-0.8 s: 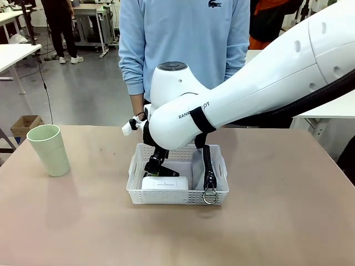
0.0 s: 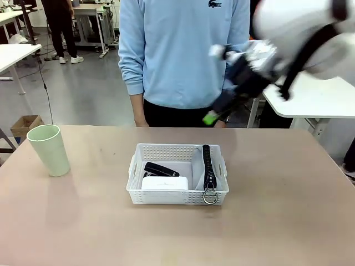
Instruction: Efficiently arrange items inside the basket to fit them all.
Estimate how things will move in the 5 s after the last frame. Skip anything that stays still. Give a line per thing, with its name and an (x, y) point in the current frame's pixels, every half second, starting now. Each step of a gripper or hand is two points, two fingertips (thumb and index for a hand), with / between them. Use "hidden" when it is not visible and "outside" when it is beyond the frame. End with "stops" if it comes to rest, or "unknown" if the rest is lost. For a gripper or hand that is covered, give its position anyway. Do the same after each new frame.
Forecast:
black stapler: (161, 172) (161, 172) (162, 172) (163, 173) (164, 176) stops
hand on the left: (149, 130)/(144, 139) (156, 123)/(152, 129) (157, 143)/(154, 148) (151, 159)/(149, 165) (143, 142)/(140, 150) (135, 130)/(131, 138) (131, 135)/(127, 143) (132, 134)/(129, 143) (134, 133)/(130, 142) (143, 132)/(139, 140) (149, 131)/(146, 139)
hand on the right: (214, 132)/(218, 140) (205, 121)/(209, 128) (185, 142)/(186, 149) (175, 161)/(174, 169) (193, 142)/(194, 150) (206, 128)/(210, 136) (202, 133)/(206, 141) (206, 134)/(210, 142) (205, 132)/(208, 141) (210, 132)/(213, 141) (214, 133)/(218, 141)
robot's right gripper: (226, 119)/(211, 120) (320, 147)/(324, 131) (352, 170)/outside (351, 163)/outside stops

